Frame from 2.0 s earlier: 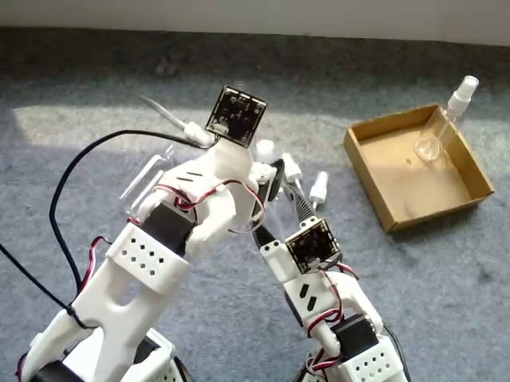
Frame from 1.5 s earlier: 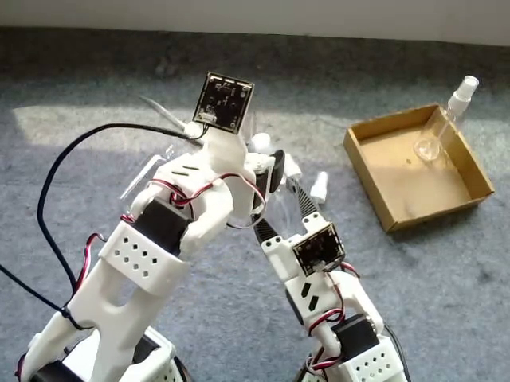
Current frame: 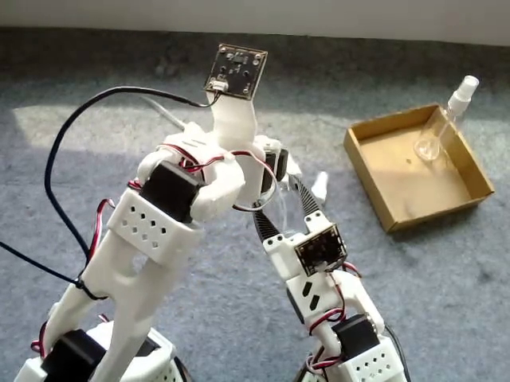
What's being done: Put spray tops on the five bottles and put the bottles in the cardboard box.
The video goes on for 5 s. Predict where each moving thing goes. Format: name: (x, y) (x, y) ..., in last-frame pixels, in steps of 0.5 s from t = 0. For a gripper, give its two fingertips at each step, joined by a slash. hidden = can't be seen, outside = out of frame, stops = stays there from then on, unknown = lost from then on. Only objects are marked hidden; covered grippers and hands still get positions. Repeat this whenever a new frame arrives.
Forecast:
clear plastic bottle: (278, 199) (280, 195) (282, 191) (284, 189) (284, 188) (297, 185) (326, 178) (354, 169) (378, 154) (381, 123) (398, 103)
white spray top with tube: (266, 158) (268, 154) (271, 150) (273, 147) (276, 143) (291, 138) (322, 127) (345, 116) (384, 85) (384, 47) (403, 29)
left gripper: (257, 155)/(279, 154) (258, 151)/(281, 149) (259, 147)/(282, 144) (261, 151)/(288, 149) (259, 162)/(302, 165) (228, 167)/(292, 172) (181, 181)/(250, 185) (158, 214)/(222, 217) (155, 217)/(190, 220) (156, 220)/(169, 219) (161, 228)/(171, 228)
right gripper: (253, 199)/(291, 175) (254, 198)/(292, 170) (255, 196)/(294, 166) (257, 196)/(297, 165) (258, 197)/(301, 166) (271, 187)/(313, 163) (300, 166)/(344, 151) (328, 150)/(376, 135) (347, 126)/(408, 113) (348, 99)/(412, 84) (367, 80)/(428, 69)

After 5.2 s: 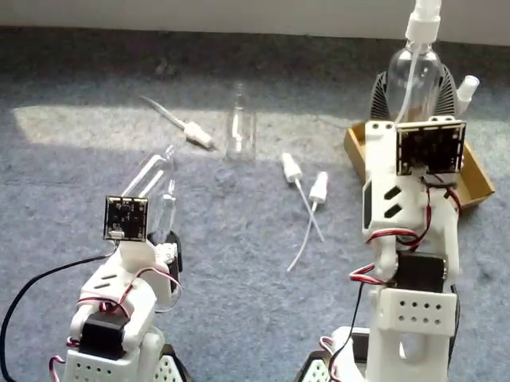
clear plastic bottle: (413, 99) (420, 108) (420, 108) (414, 109) (407, 120) (396, 137) (391, 134) (388, 121) stops
white spray top with tube: (422, 25) (440, 52) (446, 59) (437, 64) (424, 78) (405, 97) (399, 93) (398, 81) stops
left gripper: (163, 231)/(172, 231) (166, 229)/(175, 229) (168, 228)/(177, 228) (169, 223)/(178, 222) (168, 218)/(178, 217) stops
right gripper: (382, 72)/(443, 65) (397, 88)/(449, 93) (400, 88)/(448, 100) (395, 90)/(441, 99) (390, 102)/(432, 107) (379, 121)/(419, 122) (375, 114)/(414, 115) (373, 99)/(411, 99) stops

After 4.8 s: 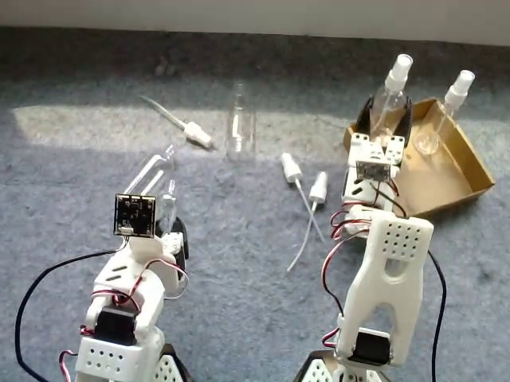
clear plastic bottle: (386, 119) (385, 118) (384, 118) (384, 119) (385, 119) (391, 125) (397, 131) (397, 131) (399, 132) (403, 140) (409, 149)
white spray top with tube: (396, 80) (392, 79) (388, 78) (388, 79) (389, 78) (396, 84) (404, 90) (404, 91) (407, 91) (401, 91) (394, 90)
right gripper: (371, 97)/(409, 97) (370, 98)/(407, 97) (370, 98)/(406, 97) (368, 101)/(405, 97) (368, 104)/(405, 100) (374, 110)/(411, 108) (380, 116)/(416, 116) (380, 117)/(417, 119) (381, 116)/(419, 118) (382, 116)/(422, 118) (382, 115)/(426, 118)

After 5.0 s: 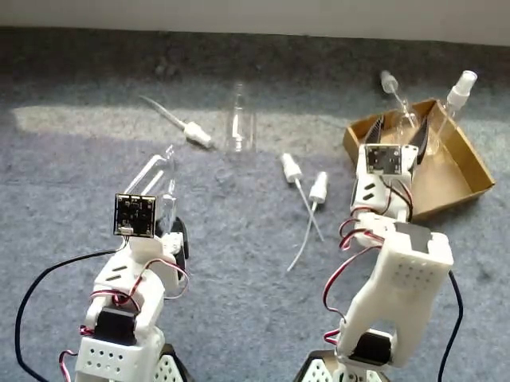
clear plastic bottle: (241, 125) (241, 125) (241, 125) (241, 125) (241, 125) (241, 125) (241, 125) (241, 125) (241, 125) (243, 124) (252, 112)
left gripper: (168, 218)/(178, 217) (168, 218)/(177, 217) (167, 218)/(176, 217) (167, 218)/(176, 217) (167, 218)/(176, 217) (167, 218)/(176, 217) (139, 220)/(149, 219) (118, 221)/(128, 219) stops
right gripper: (382, 115)/(426, 118) (389, 107)/(437, 106) (393, 112)/(441, 109) (394, 103)/(440, 99) (385, 99)/(426, 96) (370, 96)/(410, 91) (313, 103)/(355, 96) (262, 116)/(303, 108) (229, 130)/(268, 121) (227, 134)/(260, 127) (236, 121)/(269, 115)

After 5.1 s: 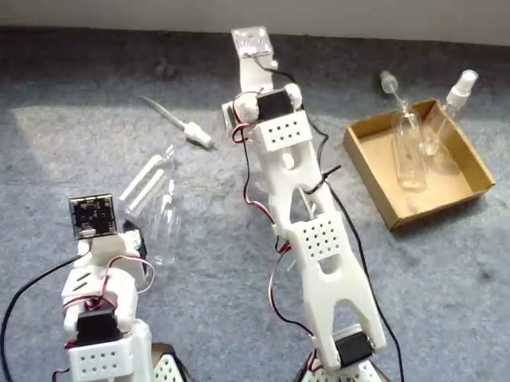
clear plastic bottle: (254, 109) (266, 60) (290, 84) (311, 187) (303, 244) (302, 255) (300, 266) (299, 273) (298, 274) stops
right gripper: (238, 118)/(271, 112) (248, 79)/(287, 72) (269, 114)/(316, 98) (289, 204)/(336, 184) (286, 263)/(324, 239) (286, 272)/(321, 247) (287, 281)/(318, 256) (286, 285)/(315, 261) (284, 285)/(312, 261) (282, 284)/(308, 261) (280, 281)/(305, 259)

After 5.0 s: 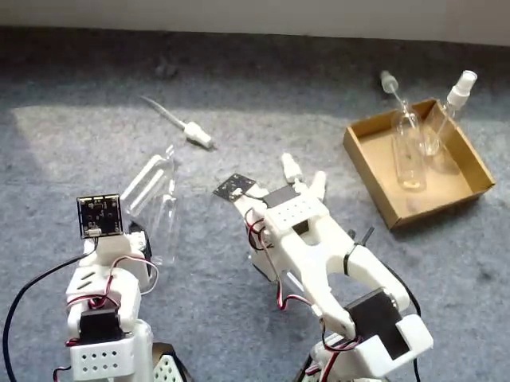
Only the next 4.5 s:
clear plastic bottle: (295, 272) (290, 265) (323, 207) (337, 218) (348, 226) (348, 223) (357, 220) (370, 220) (370, 223) (369, 225)
left gripper: (123, 222)/(132, 220) (123, 222)/(132, 220) (143, 221)/(152, 220) (142, 225)/(151, 224) (143, 226)/(153, 226) (155, 221)/(164, 221) (210, 218)/(220, 221) (256, 186)/(270, 190) (279, 169)/(301, 168) (283, 168)/(301, 164)
right gripper: (280, 281)/(305, 259) (276, 276)/(304, 253) (291, 204)/(337, 189) (305, 209)/(354, 199) (318, 212)/(367, 207) (319, 208)/(368, 206) (332, 205)/(380, 207) (350, 205)/(395, 212) (351, 209)/(395, 216) (350, 212)/(394, 218)

